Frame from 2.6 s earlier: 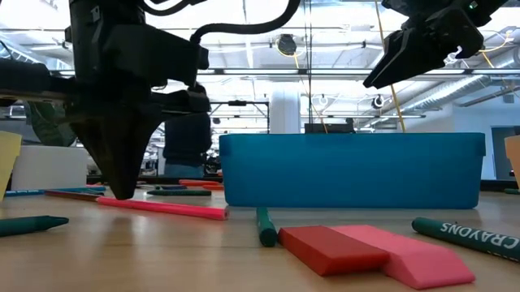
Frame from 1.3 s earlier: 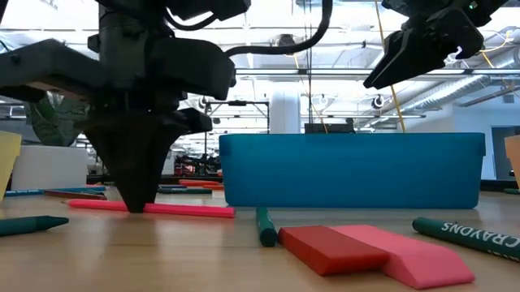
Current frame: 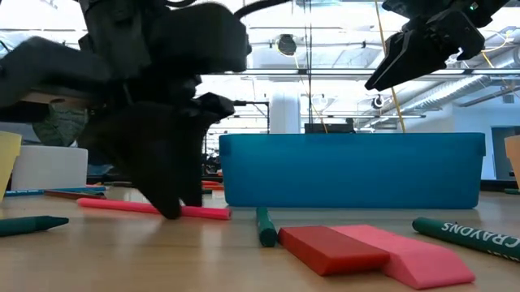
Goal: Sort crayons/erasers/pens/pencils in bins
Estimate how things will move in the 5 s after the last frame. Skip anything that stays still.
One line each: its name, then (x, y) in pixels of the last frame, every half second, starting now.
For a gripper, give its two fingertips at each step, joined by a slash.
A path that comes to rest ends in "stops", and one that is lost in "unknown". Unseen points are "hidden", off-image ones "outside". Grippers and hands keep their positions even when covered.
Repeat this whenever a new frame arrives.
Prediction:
pink pencil: (154, 208) (157, 209) (158, 209) (155, 210) (160, 211) (160, 211) (168, 210) (167, 210) (153, 181) (165, 122) (184, 44)
blue plastic bin: (352, 170) (361, 170) (368, 170) stops
robot's left gripper: (189, 227)/(168, 237) (223, 251)/(206, 262) (215, 260)/(194, 270) (186, 252)/(163, 259) (194, 258)/(170, 266) (185, 270)/(161, 278) (196, 277)/(185, 283) (196, 275)/(193, 276) (191, 214)/(188, 215) (228, 129)/(227, 129) (267, 23)/(267, 21)
robot's right gripper: (376, 88)/(369, 87) (379, 88)/(371, 89) (373, 80)/(365, 82) (370, 76)/(365, 81) (366, 71)/(361, 77) (364, 69)/(359, 74) (364, 69)/(359, 74) (364, 69)/(359, 74) (364, 68)/(358, 73) (368, 61)/(360, 68) (380, 46)/(367, 55)

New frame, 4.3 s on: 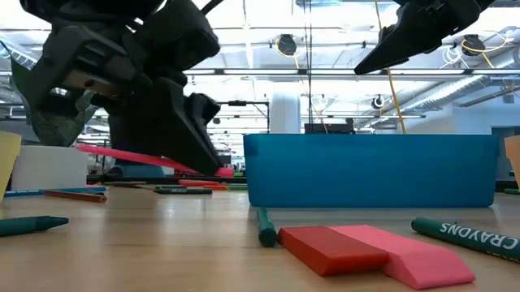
pink pencil: (154, 160) (182, 65) (186, 14) hidden hidden hidden hidden hidden hidden (285, 8) (344, 69)
robot's left gripper: (212, 173)/(210, 174) (252, 54)/(252, 52) outside outside outside outside outside outside outside outside outside
robot's right gripper: (365, 66)/(358, 72) (374, 52)/(363, 61) (394, 35)/(377, 48) outside/(354, 3) outside outside outside outside outside outside (338, 66)/(338, 66)

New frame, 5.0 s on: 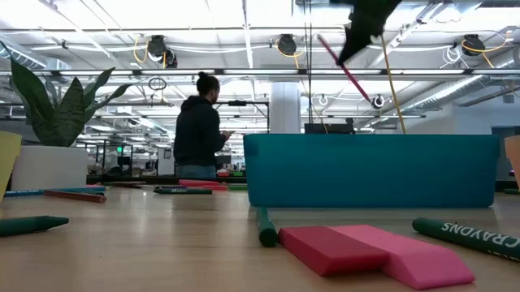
brown pencil: (74, 195) (74, 195) (74, 195) (74, 195) (74, 195) (74, 195) (76, 195) (78, 195) (95, 195) (120, 194) (146, 195)
dark green crayon: (88, 193) (88, 193) (88, 193) (88, 193) (88, 193) (88, 193) (108, 193) (133, 192) (145, 192) (149, 191) (149, 191)
robot's left gripper: outside (211, 3)/outside (214, 39)/(218, 22) (175, 88)/(182, 78) (146, 143)/(125, 137) (67, 180)/(57, 178) (77, 198)/(66, 198) (96, 205)/(86, 206) (104, 197)/(94, 199) (111, 195)/(109, 195) (180, 174)/(180, 174)
robot's right gripper: (338, 66)/(338, 66) (372, 144)/(372, 144) (386, 174)/(385, 173) (375, 156)/(373, 150) (360, 71)/(358, 73) (369, 66)/(365, 73) (365, 69)/(362, 75) stops

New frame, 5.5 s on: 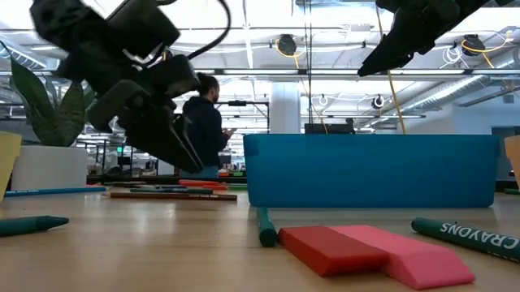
brown pencil: (170, 196) (170, 196) (170, 196) (170, 196) (170, 196) (162, 164) (154, 135) hidden hidden hidden hidden
robot's left gripper: (201, 171)/(194, 171) (205, 173)/(196, 176) (213, 204)/(207, 207) (213, 217)/(207, 221) (209, 222)/(208, 223) (210, 215)/(210, 215) (221, 109)/(220, 108) outside outside outside outside
robot's right gripper: (365, 65)/(361, 73) (358, 57)/(355, 66) (355, 52)/(353, 62) (355, 52)/(353, 63) (355, 51)/(353, 62) (351, 41)/(349, 54) (350, 44)/(347, 56) (304, 3)/(302, 20) outside outside outside

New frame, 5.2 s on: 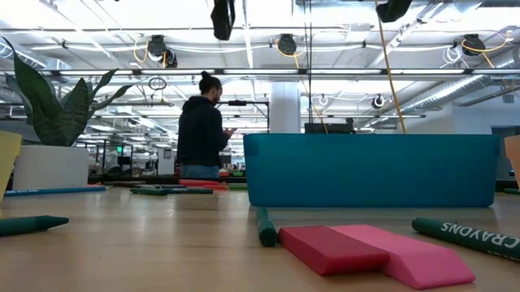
brown pencil: hidden hidden hidden hidden hidden (203, 7) (286, 56) (342, 97) (372, 124) (377, 133) hidden
robot's left gripper: outside outside outside outside outside outside (208, 15)/outside (189, 59)/(195, 45) (185, 75)/(191, 62) (186, 80)/(192, 68) (182, 77)/(187, 63)
robot's right gripper: outside outside outside outside outside outside (312, 37)/(311, 37) (347, 71)/(347, 71) (372, 114)/(371, 114) (375, 133)/(375, 133) (372, 151)/(370, 150)

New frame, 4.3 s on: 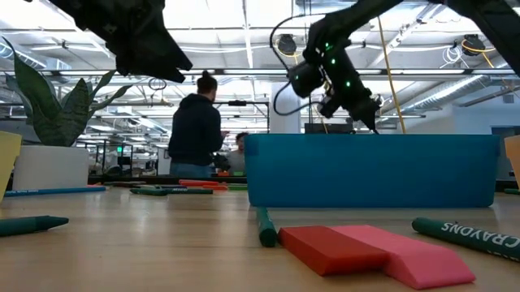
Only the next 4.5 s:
blue pencil: (54, 191) (54, 191) (54, 191) (54, 191) (54, 191) (54, 191) (54, 191) (54, 191) (55, 192) (92, 193)
dark green crayon: (149, 191) (149, 191) (149, 191) (149, 191) (149, 191) (149, 191) (149, 191) (149, 191) (149, 191) (164, 192)
dark green crayon: (184, 191) (184, 191) (184, 191) (184, 191) (184, 191) (184, 191) (184, 191) (184, 191) (184, 191) (210, 191)
robot's left gripper: (186, 81)/(191, 69) (185, 79)/(190, 67) (180, 75)/(183, 60) (172, 107)/(181, 95) (183, 132)/(195, 127) (111, 165)/(120, 170) (88, 172)/(98, 177) (93, 186)/(100, 191) (98, 192)/(98, 192) (124, 192)/(125, 192)
robot's right gripper: (375, 126)/(374, 126) (376, 145)/(375, 145) (365, 156)/(361, 151) (317, 94)/(317, 92) (314, 34)/(311, 37) (341, 57)/(336, 59) (342, 51)/(337, 54) (344, 54)/(339, 57) stops

